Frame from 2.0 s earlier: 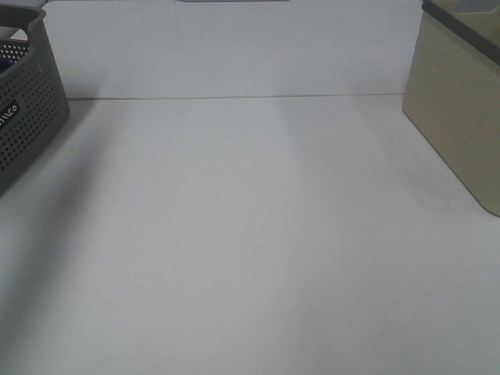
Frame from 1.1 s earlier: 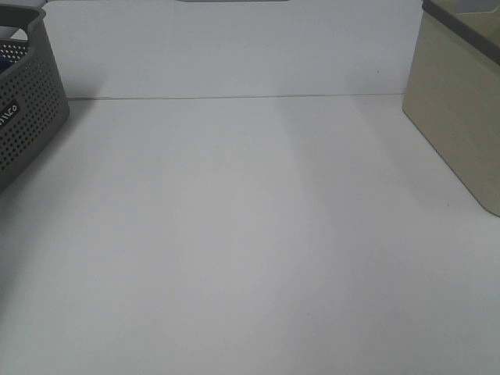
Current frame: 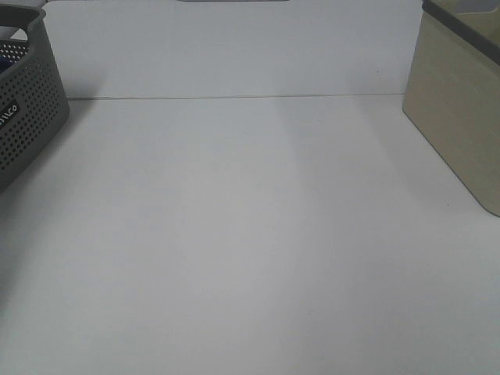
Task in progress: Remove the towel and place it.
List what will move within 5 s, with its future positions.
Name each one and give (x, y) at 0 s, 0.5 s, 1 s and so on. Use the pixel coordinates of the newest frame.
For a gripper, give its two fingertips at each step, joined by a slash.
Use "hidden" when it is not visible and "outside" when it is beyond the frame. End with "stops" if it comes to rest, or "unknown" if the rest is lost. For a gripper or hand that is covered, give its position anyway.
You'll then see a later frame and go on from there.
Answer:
blue towel: (4, 65) (4, 65) (4, 65) (3, 65) (6, 43) (42, 62) (61, 77) (85, 70) (95, 67) stops
right gripper: outside outside outside outside outside outside (446, 186)/(498, 138) (316, 132)/(360, 106) (205, 122)/(241, 106) (133, 130)/(163, 114) (116, 129)/(146, 112)

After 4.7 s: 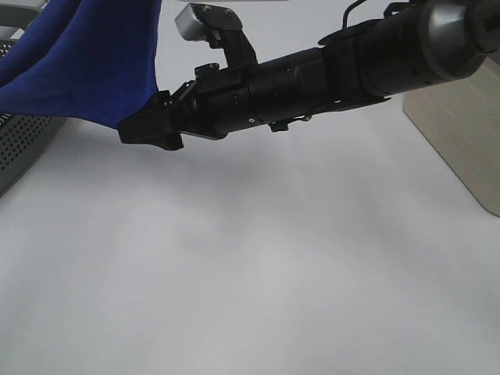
blue towel: (94, 66) (94, 66) (94, 68) (106, 73) (174, 80) (249, 92) (266, 82) (257, 78) (246, 73) (219, 62) (224, 56)
right gripper: (120, 131)/(150, 114) (112, 127)/(143, 111) (129, 119)/(142, 112) (170, 113)/(168, 96) (244, 119)/(234, 83) outside outside outside outside outside outside

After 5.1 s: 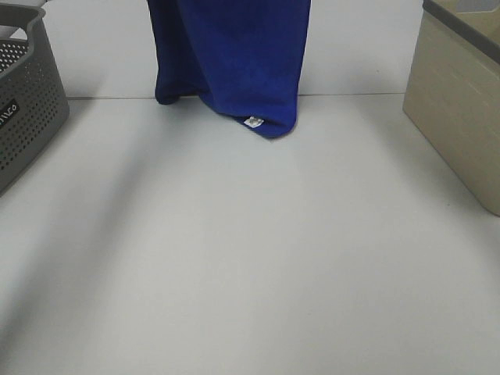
blue towel: (233, 56) (226, 56) (215, 64) (202, 73) (191, 79) (194, 83) (216, 77) (229, 65) (220, 53) (214, 68) (204, 78)

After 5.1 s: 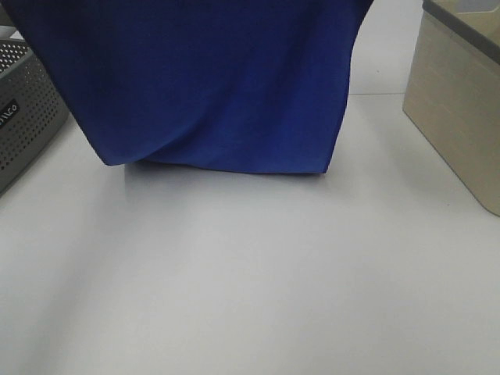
blue towel: (200, 78) (215, 99) (229, 167) (232, 218) (229, 256) (230, 264) (231, 270) stops
left gripper: outside (6, 78)/(10, 73) (17, 194)/(22, 188) (16, 303)/(21, 298) outside outside outside outside outside outside outside
right gripper: outside (398, 52)/(405, 56) (417, 136)/(423, 141) (430, 238)/(437, 242) (444, 340)/(453, 344) outside outside outside outside outside outside

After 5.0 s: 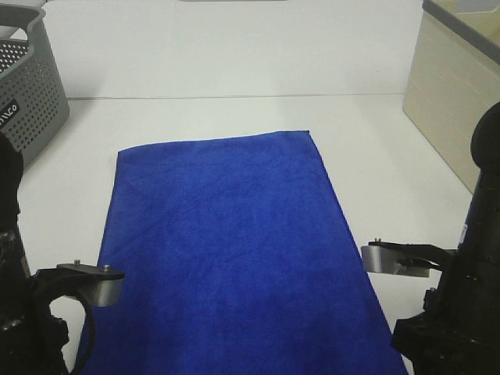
left gripper: outside outside outside (43, 149)/(87, 149) (82, 145)/(121, 140) (103, 152)/(140, 146) (105, 155)/(142, 149) (108, 159)/(144, 152) (118, 160)/(154, 154) (138, 158)/(160, 155) (159, 157)/(163, 156)
right gripper: outside outside (363, 204)/(411, 204) (338, 87)/(388, 96) (309, 100)/(354, 109) (292, 126)/(331, 137) (291, 134)/(327, 145) (290, 135)/(324, 146) (290, 134)/(324, 145) (287, 140)/(308, 146) (284, 147)/(288, 147)

